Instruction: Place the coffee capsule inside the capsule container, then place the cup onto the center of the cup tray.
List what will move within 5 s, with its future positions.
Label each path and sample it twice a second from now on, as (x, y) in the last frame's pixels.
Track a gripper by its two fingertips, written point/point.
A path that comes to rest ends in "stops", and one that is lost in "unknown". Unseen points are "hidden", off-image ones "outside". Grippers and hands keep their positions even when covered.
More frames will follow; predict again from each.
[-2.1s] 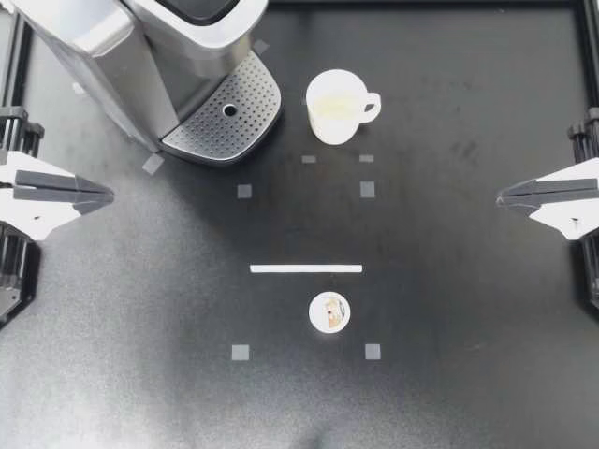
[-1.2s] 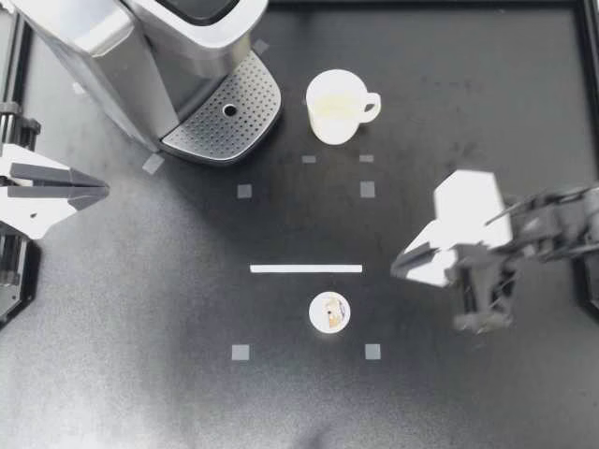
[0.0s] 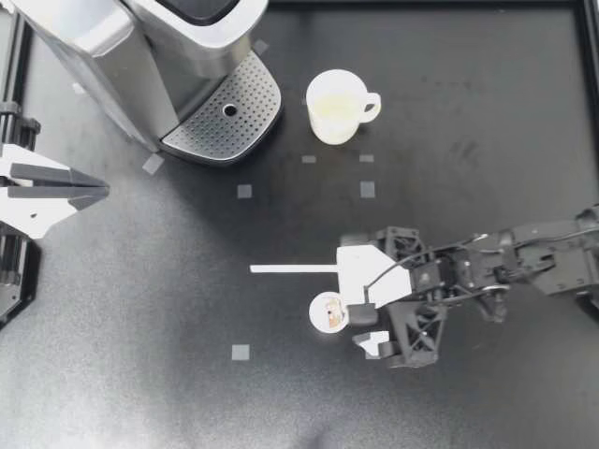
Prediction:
white coffee capsule: (329, 311) (329, 311) (329, 311) (327, 310) (326, 304) (330, 293) (340, 269) (351, 259) (356, 258) stops
silver and black coffee machine lid: (198, 13) (198, 13) (198, 13) (198, 13) (198, 13) (198, 13) (198, 13) (198, 13) (198, 12) (197, 11) (184, 4)
robot's left gripper: (100, 187)/(99, 197) (101, 189)/(100, 199) (101, 189)/(100, 199) (101, 189)/(100, 199) (146, 193)/(146, 203) (200, 148)/(200, 157) (213, 99)/(215, 107) (247, 87)/(248, 93) (237, 69)/(238, 75) (228, 51)/(229, 56) (211, 5)/(214, 10)
robot's right gripper: (359, 349)/(352, 277) (343, 349)/(335, 278) (335, 345)/(327, 277) (330, 334)/(324, 287) (314, 332)/(312, 282) (320, 321)/(322, 272) (340, 282)/(343, 233) (352, 281)/(354, 232) (360, 279)/(361, 230) stops

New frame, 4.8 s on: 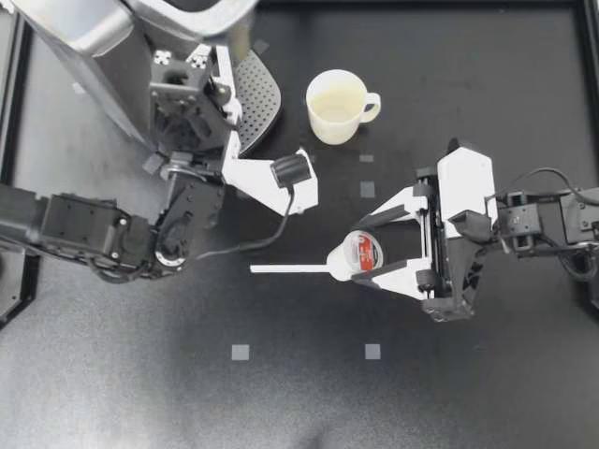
white coffee capsule: (356, 255) (353, 249) (345, 228) (333, 176) (322, 88) (283, 36) (256, 16) (248, 17) (240, 17) (232, 17) (231, 18)
silver and black coffee machine lid: (193, 6) (176, 2) (177, 2) (171, 1) stops
robot's left gripper: (227, 35)/(228, 41) outside outside outside outside outside outside outside outside outside outside
robot's right gripper: (360, 276)/(361, 226) (358, 273)/(359, 222) (356, 262)/(356, 208) (345, 190)/(350, 131) (337, 132)/(349, 73) (284, 58)/(303, 2) (255, 31)/outside (246, 33)/outside (231, 42)/outside (219, 44)/outside (243, 42)/outside

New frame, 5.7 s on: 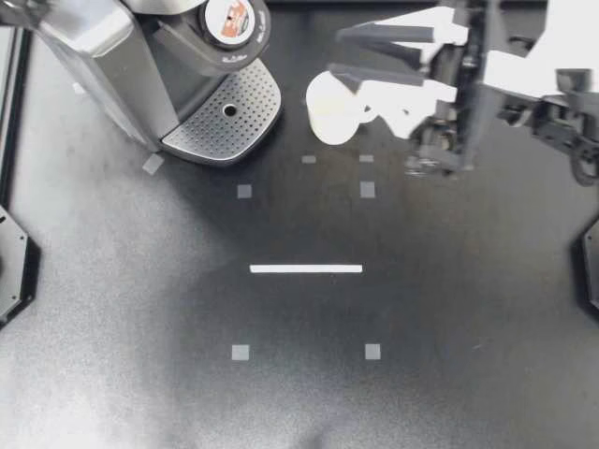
silver and black coffee machine lid: (167, 1) (173, 1) (178, 2) (187, 6) (198, 12) stops
robot's left gripper: outside outside outside outside (224, 7)/(228, 15) (208, 39)/(214, 46) (200, 129)/(204, 136) (189, 140)/(192, 148) stops
robot's right gripper: (337, 69)/(350, 21) (365, 68)/(378, 20) (370, 66)/(382, 18) (376, 73)/(387, 25) (384, 74)/(395, 26) (372, 91)/(383, 47) (400, 71)/(406, 30) (393, 81)/(392, 37) (378, 100)/(379, 50) (382, 115)/(384, 69) (379, 121)/(382, 76)

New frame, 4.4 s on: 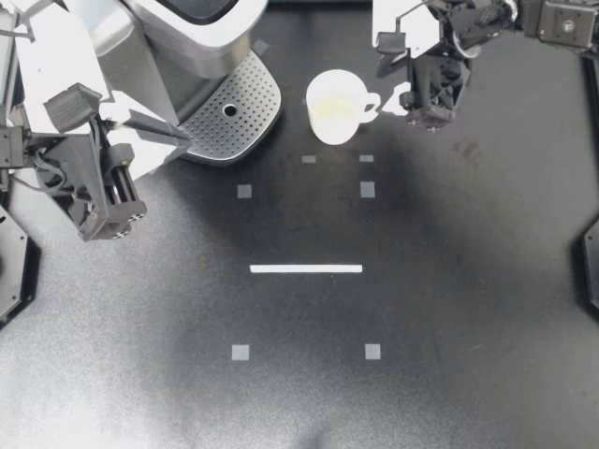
cream cup with handle: (338, 106) (338, 105) (338, 104) (337, 102) (331, 99) (299, 95) (263, 90) (242, 89) (238, 89) stops
robot's left gripper: (186, 143)/(189, 151) (186, 144)/(189, 152) (187, 145)/(190, 153) (187, 146)/(190, 154) (180, 141)/(183, 149) (170, 137)/(173, 145) (166, 138)/(169, 146) (159, 138)/(161, 146) (158, 139)/(161, 147) (158, 134)/(161, 142) (150, 52)/(154, 60)
robot's right gripper: (383, 114)/(385, 67) (379, 120)/(382, 74) (373, 126)/(375, 84) (373, 107)/(373, 99) (368, 103)/(369, 96) (332, 97)/(332, 89) (298, 92)/(298, 84) (277, 90)/(277, 83) (272, 93)/(273, 81) (279, 111)/(280, 71) (322, 110)/(327, 69)

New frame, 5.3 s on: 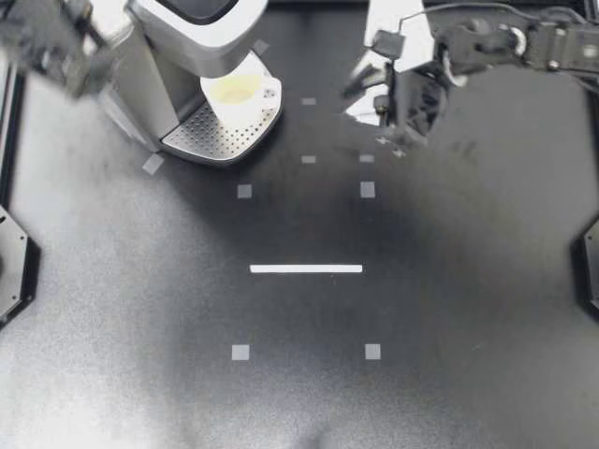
robot's left gripper: outside outside outside outside outside outside outside outside outside outside (205, 34)/(207, 43)
robot's right gripper: (343, 113)/(348, 87) (345, 130)/(347, 113) (345, 136)/(347, 119) (345, 136)/(347, 119) (345, 136)/(348, 120) (345, 135)/(348, 118) (345, 134)/(347, 117) (345, 135)/(347, 118) (344, 134)/(347, 117) (344, 128)/(347, 111) (355, 135)/(359, 117)

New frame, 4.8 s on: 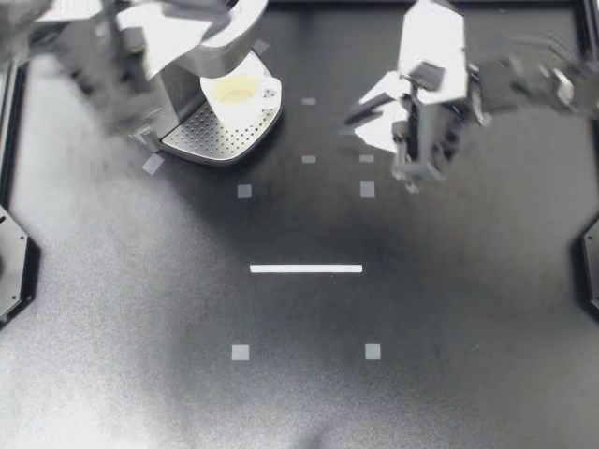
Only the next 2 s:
robot's left gripper: (223, 15)/(226, 24) (195, 86)/(196, 96) (191, 122)/(191, 131) (187, 138)/(187, 147) (191, 142)/(191, 151)
robot's right gripper: (348, 132)/(351, 114) (379, 141)/(385, 122) (396, 152)/(397, 148) (401, 146)/(402, 142) (403, 144)/(404, 139)

